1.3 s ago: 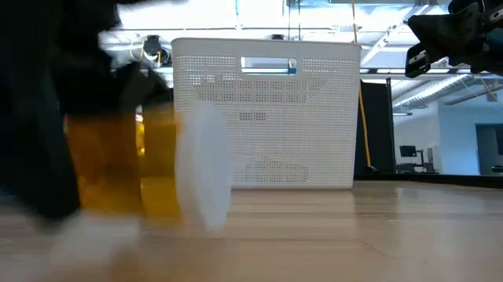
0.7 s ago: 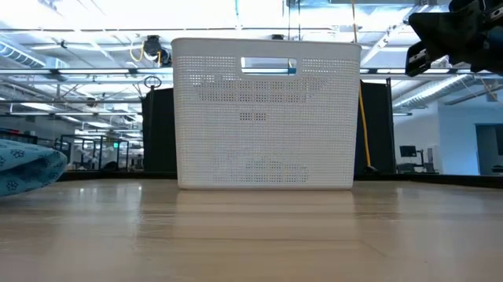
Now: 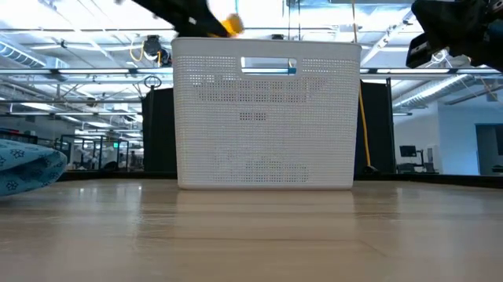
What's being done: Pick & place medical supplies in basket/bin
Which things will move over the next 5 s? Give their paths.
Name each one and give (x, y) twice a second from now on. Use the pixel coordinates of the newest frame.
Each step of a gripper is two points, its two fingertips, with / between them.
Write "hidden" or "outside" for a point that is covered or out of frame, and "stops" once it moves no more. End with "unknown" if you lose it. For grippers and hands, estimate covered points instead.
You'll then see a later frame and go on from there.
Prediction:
amber pill bottle with white cap: (226, 28) (266, 112) (273, 146) (272, 153) (269, 154) stops
robot's left gripper: (224, 43)/(228, 36) (258, 126)/(260, 125) (259, 158)/(260, 159) (261, 142)/(264, 145) (258, 109)/(259, 111) (204, 21)/(200, 16) (145, 44)/(145, 43) (140, 75)/(140, 75) (143, 93)/(143, 92) stops
robot's right gripper: (414, 16)/(414, 16) (410, 20)/(410, 20) (411, 16)/(411, 16) (411, 16)/(411, 16) (412, 14)/(412, 14) (409, 18)/(409, 18) (392, 43)/(392, 43) (387, 57)/(387, 57) (385, 81)/(385, 81) stops

